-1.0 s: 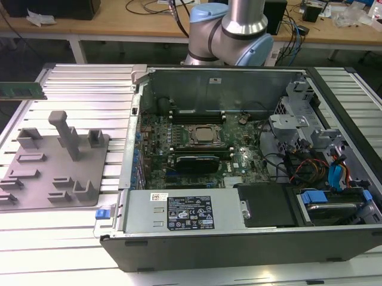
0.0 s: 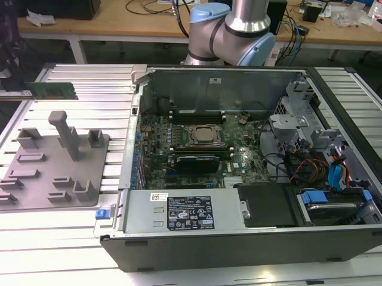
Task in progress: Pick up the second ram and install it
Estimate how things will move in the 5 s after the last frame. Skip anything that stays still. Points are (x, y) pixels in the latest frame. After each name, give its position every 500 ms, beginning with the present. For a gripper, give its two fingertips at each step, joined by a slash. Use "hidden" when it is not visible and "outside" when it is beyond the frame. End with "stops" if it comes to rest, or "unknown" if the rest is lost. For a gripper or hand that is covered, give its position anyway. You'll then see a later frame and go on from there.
green RAM stick: (26, 91) (44, 91) (62, 91) (80, 91) (98, 91) (122, 91) (151, 91) (175, 91) (195, 92) (200, 94) (204, 96)
gripper: (30, 101)/(30, 101) (47, 101)/(47, 101) (64, 101)/(64, 101) (82, 100)/(82, 100) (100, 100)/(100, 100) (123, 100)/(123, 100) (145, 99)/(145, 99) (170, 99)/(170, 99) (189, 99)/(189, 99) (196, 99)/(196, 99) (202, 100)/(202, 100)

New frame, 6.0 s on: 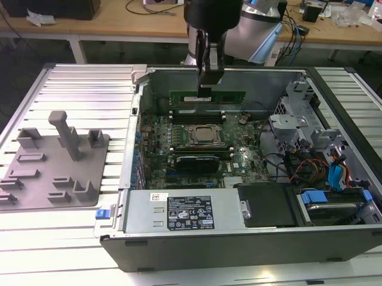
green RAM stick: (207, 98) (206, 100) (205, 104) (205, 108) (205, 111) (205, 115) (205, 116) (205, 116) (204, 117) (203, 120) (203, 124)
gripper: (203, 104)/(203, 104) (201, 104)/(201, 104) (200, 108)/(200, 108) (200, 113)/(200, 113) (200, 116)/(200, 116) (201, 120)/(201, 120) (201, 120)/(201, 120) (201, 120)/(201, 120) (200, 120)/(200, 120) (200, 124)/(200, 124) (198, 129)/(198, 129)

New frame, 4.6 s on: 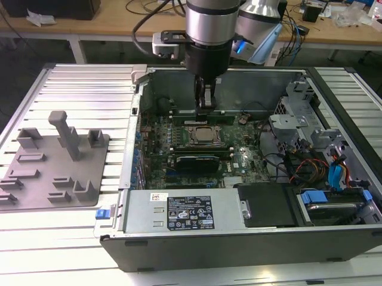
green RAM stick: (203, 121) (202, 125) (202, 129) (202, 133) (201, 138) (202, 140) (202, 142) (202, 144) stops
gripper: (199, 125)/(199, 125) (198, 129)/(198, 129) (197, 133)/(197, 133) (198, 137)/(198, 137) (197, 141)/(197, 141) (197, 144)/(197, 144) (198, 146)/(198, 146) (198, 148)/(198, 148) stops

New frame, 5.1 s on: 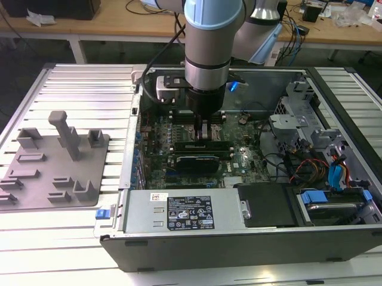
gripper: (198, 150)/(198, 150) (199, 150)/(199, 150) (198, 150)/(198, 150) (198, 150)/(198, 150) (198, 151)/(198, 151) (198, 151)/(198, 151) (198, 153)/(198, 153) (198, 153)/(198, 153) (198, 150)/(198, 153) (199, 141)/(199, 143) (200, 136)/(200, 138)

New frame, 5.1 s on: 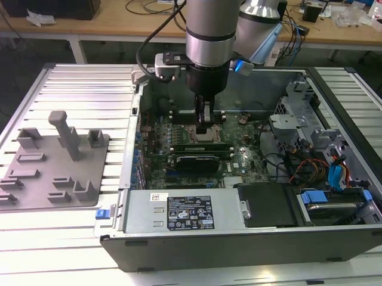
gripper: (200, 136)/(200, 138) (200, 137)/(200, 137) (204, 137)/(204, 137) (207, 137)/(207, 137) (207, 137)/(207, 137) (208, 137)/(208, 137) (208, 137)/(208, 137) (214, 137)/(214, 137) (220, 137)/(220, 137) (220, 139)/(220, 139) (223, 142)/(223, 142)

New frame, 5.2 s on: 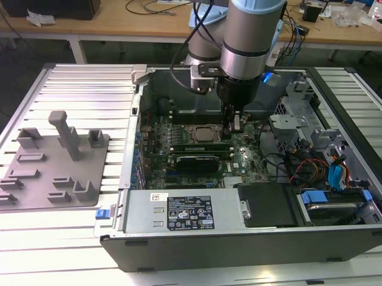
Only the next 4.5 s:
gripper: (224, 143)/(224, 143) (224, 145)/(224, 145) (224, 146)/(224, 146) (225, 147)/(225, 147) (225, 148)/(225, 148) (225, 149)/(225, 149) (226, 142)/(226, 142) (226, 141)/(226, 141) (220, 141)/(220, 141) (210, 141)/(210, 141)

